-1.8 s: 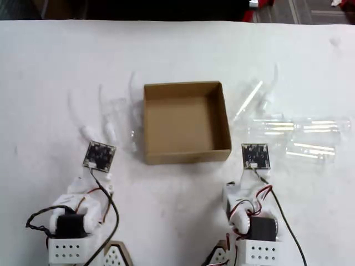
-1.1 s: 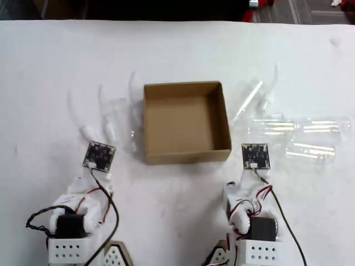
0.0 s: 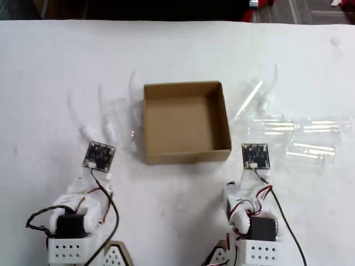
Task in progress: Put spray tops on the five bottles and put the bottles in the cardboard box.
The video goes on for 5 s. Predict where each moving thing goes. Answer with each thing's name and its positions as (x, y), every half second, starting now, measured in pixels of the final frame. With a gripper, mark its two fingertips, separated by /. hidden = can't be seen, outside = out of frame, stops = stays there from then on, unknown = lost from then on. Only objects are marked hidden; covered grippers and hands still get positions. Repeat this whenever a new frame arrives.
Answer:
left gripper: (99, 171)/(103, 172) (99, 171)/(103, 172) (99, 171)/(103, 172) (99, 171)/(103, 172) (99, 170)/(103, 171) (100, 166)/(104, 167) (85, 154)/(89, 155) (49, 137)/(53, 138) (45, 137)/(49, 140) (72, 134)/(78, 138) (89, 132)/(99, 139)

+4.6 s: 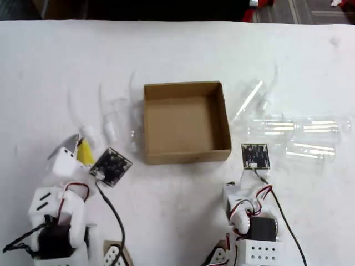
clear plastic bottle: (125, 124) (125, 124) (125, 124) (125, 124) (125, 124) (125, 124) (125, 124) (125, 124) (123, 123) (119, 115) (141, 124)
white spray top with tube: (107, 122) (107, 122) (107, 122) hidden hidden hidden hidden hidden hidden hidden (99, 124)
left gripper: (78, 134)/(84, 137) (92, 131)/(103, 140) (105, 129)/(122, 142) (110, 133)/(134, 141) (112, 139)/(144, 138) (111, 144)/(145, 135) (115, 153)/(146, 142) (117, 154)/(142, 144) (118, 151)/(136, 144) (116, 142)/(132, 140) (116, 141)/(126, 153)

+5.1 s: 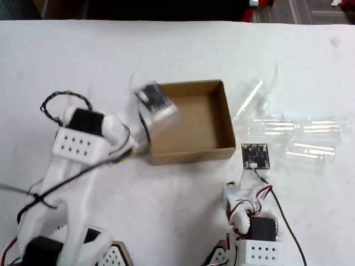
clear plastic bottle: (146, 126) (152, 152) (117, 159) (108, 184) (105, 189) stops
left gripper: (116, 142)/(125, 156) (113, 157)/(116, 172) (83, 157)/(85, 173) (83, 154)/(87, 175) (70, 150)/(84, 165) (50, 183)/(79, 177) (56, 181)/(86, 173) (69, 178)/(97, 169) (90, 170)/(117, 169) (90, 156)/(107, 168) (96, 166)/(100, 196)
right gripper: (230, 183)/(234, 182) (226, 181)/(230, 180) (231, 166)/(234, 166) stops

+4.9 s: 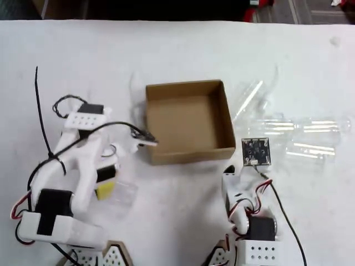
clear plastic bottle: (107, 189) (109, 186) (110, 182) (105, 189) stops
left gripper: (98, 169)/(100, 199) (90, 155)/(98, 181) (83, 141)/(97, 162) (65, 144)/(85, 162) (59, 163)/(89, 167) (90, 117)/(127, 115) (99, 120)/(134, 118) (107, 123)/(141, 121) (115, 125)/(148, 124) stops
right gripper: (231, 165)/(234, 166) (231, 165)/(234, 166) (231, 165)/(234, 166) (231, 167)/(234, 167) (231, 167)/(234, 167) (265, 157)/(268, 158) (258, 142)/(264, 142) (252, 126)/(259, 125) (246, 111)/(255, 109) (243, 125)/(252, 124) (239, 140)/(249, 138)

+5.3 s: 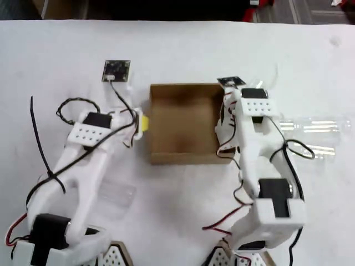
cardboard box: (191, 124) (189, 125) (189, 125) (185, 125) (183, 125) stops
left gripper: (115, 125)/(148, 124) (115, 125)/(148, 124) (115, 125)/(148, 124) (115, 124)/(149, 122) (115, 124)/(149, 122) (115, 124)/(149, 122) (115, 124)/(149, 122) (111, 119)/(145, 117) stops
right gripper: (237, 149)/(247, 147) (232, 145)/(243, 142) (242, 117)/(254, 112) (237, 105)/(252, 98) (244, 98)/(258, 90) (256, 100)/(267, 88) (267, 99)/(270, 82) (262, 111)/(265, 94) (253, 112)/(257, 97) (250, 107)/(256, 94) (267, 80)/(276, 69)

